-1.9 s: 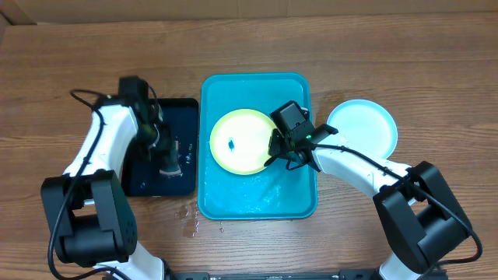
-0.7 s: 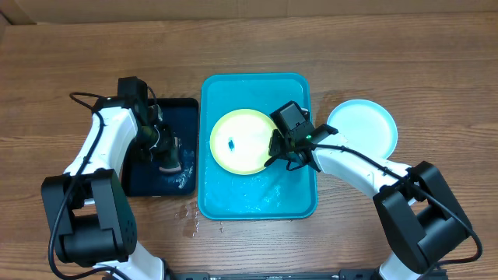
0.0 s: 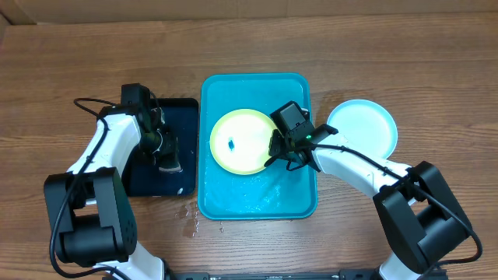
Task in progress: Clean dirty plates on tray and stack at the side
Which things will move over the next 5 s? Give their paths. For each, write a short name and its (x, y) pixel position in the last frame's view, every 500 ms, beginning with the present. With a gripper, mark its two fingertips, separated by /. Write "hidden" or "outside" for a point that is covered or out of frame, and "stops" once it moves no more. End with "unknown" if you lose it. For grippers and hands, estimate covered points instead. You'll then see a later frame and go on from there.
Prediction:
yellow plate: (244, 142) (244, 142) (244, 142) (242, 144) (239, 148) (237, 150) stops
green sponge: (168, 156) (163, 146) (157, 137) (176, 134) (211, 133) (225, 136) (226, 141) (226, 146) (223, 148) (220, 151) (226, 157)
robot's left gripper: (165, 157)/(173, 154) (169, 157)/(169, 157) (164, 158)/(164, 158) (156, 126)/(156, 126) (207, 133)/(207, 133) (233, 137)/(233, 137) (227, 142)/(227, 142) (225, 146)/(225, 146) (219, 145)/(220, 145) (218, 151)/(218, 151) (220, 160)/(220, 160)
robot's right gripper: (279, 147)/(285, 149) (279, 147)/(286, 149) (275, 147)/(286, 149) (276, 146)/(282, 147) (276, 152)/(276, 152) (269, 156)/(276, 157) (269, 154)/(275, 155) (273, 157)/(274, 157) stops

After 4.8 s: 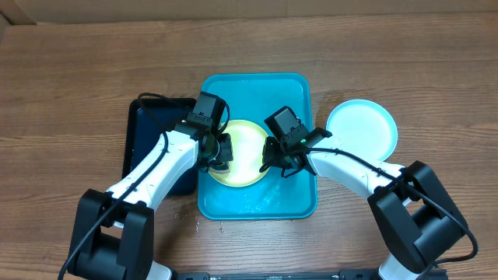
green sponge: (222, 156) (232, 158) (239, 149) (233, 138) (228, 148) (243, 153) (240, 155) (225, 156) (244, 151) (238, 138) (240, 142)
robot's left gripper: (219, 157)/(219, 157) (222, 162)/(222, 162) (243, 160)/(243, 160) (225, 134)/(225, 134) (227, 159)/(227, 159) (251, 152)/(251, 152) (231, 138)/(231, 138) (222, 156)/(223, 156) (246, 152)/(246, 152) (240, 142)/(240, 142) (226, 147)/(226, 147)

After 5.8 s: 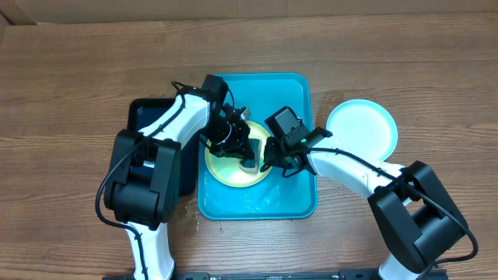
yellow plate: (239, 153) (239, 153) (239, 153) (239, 153) (240, 151) (241, 149) (233, 120) (202, 110) (169, 105) (146, 90) (147, 89)
green sponge: (251, 156) (207, 144) (170, 155) (172, 168) stops
robot's left gripper: (251, 156)/(251, 156) (195, 135)/(195, 134) (168, 160)/(170, 160) (159, 158)/(176, 153) (141, 125)/(162, 118) (116, 133)/(163, 120) (116, 133)/(163, 120) (116, 133)/(163, 120) (116, 133)/(163, 120) (105, 125)/(153, 109) (102, 126)/(150, 109)
robot's right gripper: (275, 158)/(275, 158) (275, 158)/(275, 158) (275, 158)/(275, 158) (273, 158)/(278, 159) (269, 153)/(281, 154) (277, 152)/(278, 152) (277, 129)/(277, 129) (238, 103)/(238, 103) (215, 105)/(215, 105) (190, 88)/(190, 88) (190, 84)/(190, 84)

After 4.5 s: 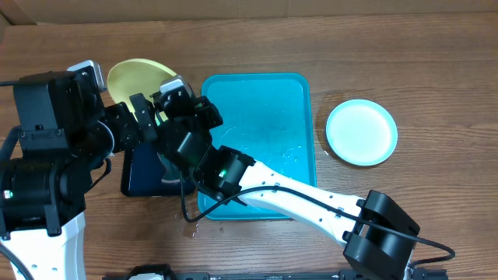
yellow plate: (146, 90) (147, 89) (167, 72) (149, 58) (132, 44) (120, 29) (109, 17) (97, 13) (106, 17) (129, 29) (176, 57)
robot's left gripper: (105, 125)/(153, 109) (102, 126)/(150, 109) (111, 132)/(159, 117) stops
robot's right gripper: (190, 88)/(190, 88) (190, 84)/(190, 84) (210, 63)/(210, 63) (188, 41)/(188, 40) (173, 24)/(173, 24) (171, 10)/(171, 10) (162, 9)/(162, 9) (160, 11)/(160, 11) (158, 13)/(158, 13) (169, 19)/(169, 19) (231, 47)/(231, 47)

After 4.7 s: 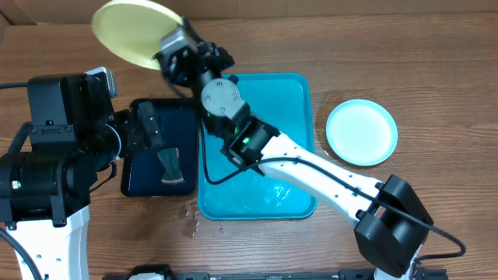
yellow plate: (138, 34) (201, 72) (243, 98) (272, 115) (314, 107) (353, 102) (366, 112) (360, 121) (359, 126) (360, 130) (361, 132)
robot's right gripper: (191, 26)/(191, 26) (253, 75)/(253, 75) (281, 105)/(281, 105) (311, 121)/(311, 121) (340, 122)/(340, 122) (386, 128)/(386, 128) (390, 142)/(390, 142) (368, 154)/(368, 154) (371, 157)/(371, 158) (374, 162)/(376, 167) (370, 148)/(379, 163)

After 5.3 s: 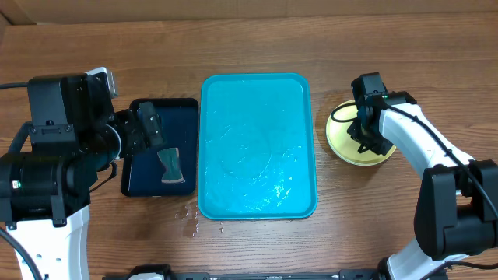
robot's right gripper: (367, 140)/(377, 146) (337, 128)/(348, 129) (327, 133)/(338, 133) (317, 134)/(339, 134) (306, 140)/(328, 140) (306, 139)/(325, 140) (327, 84)/(354, 83) (333, 75)/(374, 73) stops

